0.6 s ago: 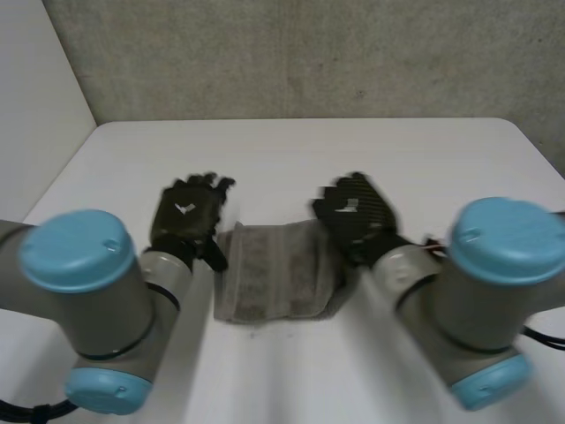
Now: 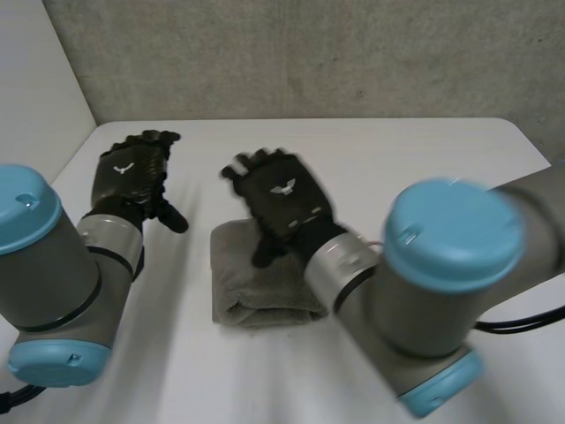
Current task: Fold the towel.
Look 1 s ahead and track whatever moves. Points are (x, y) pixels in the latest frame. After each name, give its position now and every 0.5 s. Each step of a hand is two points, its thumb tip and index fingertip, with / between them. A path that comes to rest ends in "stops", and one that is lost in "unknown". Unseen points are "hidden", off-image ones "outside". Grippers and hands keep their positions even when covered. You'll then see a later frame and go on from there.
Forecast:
left black robot hand: (183, 228)/(177, 137) (226, 275)/(228, 193) (180, 170)/(175, 65)
right black robot hand: (258, 262)/(223, 173) (321, 263)/(298, 185) (403, 130)/(399, 26)

